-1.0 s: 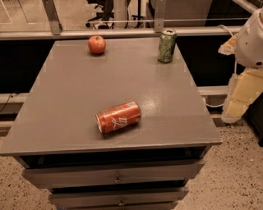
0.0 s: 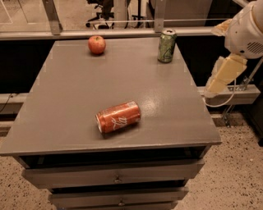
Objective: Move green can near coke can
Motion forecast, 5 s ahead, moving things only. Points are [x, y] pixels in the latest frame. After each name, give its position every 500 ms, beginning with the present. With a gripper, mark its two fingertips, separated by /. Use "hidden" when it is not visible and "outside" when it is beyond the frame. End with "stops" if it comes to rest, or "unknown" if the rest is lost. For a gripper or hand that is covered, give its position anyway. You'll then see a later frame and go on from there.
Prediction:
green soda can: [167, 46] [167, 46] [167, 46] [167, 46] [167, 46] [167, 46] [167, 46] [167, 46] [167, 46] [167, 51] [168, 60]
robot gripper: [208, 94]/[213, 31] [190, 70]/[204, 18] [177, 58]/[196, 14] [168, 48]/[192, 13] [166, 43]/[193, 16] [163, 46]/[187, 24] [161, 48]/[177, 29] [160, 48]/[169, 32] [160, 46]/[168, 33] [162, 51]/[170, 37] [165, 61]/[171, 44]

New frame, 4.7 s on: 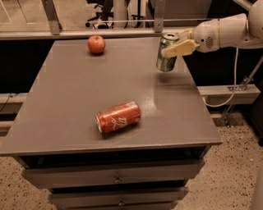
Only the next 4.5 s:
green soda can: [167, 52] [169, 63] [170, 74] [169, 83] [165, 88] [160, 93] [157, 95] [155, 95] stops
robot gripper: [163, 53]/[171, 38] [165, 65]/[172, 48] [168, 76]/[172, 57] [168, 86]/[171, 65] [164, 91]/[167, 70] [160, 96]/[163, 74] [157, 98]/[159, 75] [157, 99]/[153, 73] [166, 104]/[156, 68] [175, 109]/[161, 65]

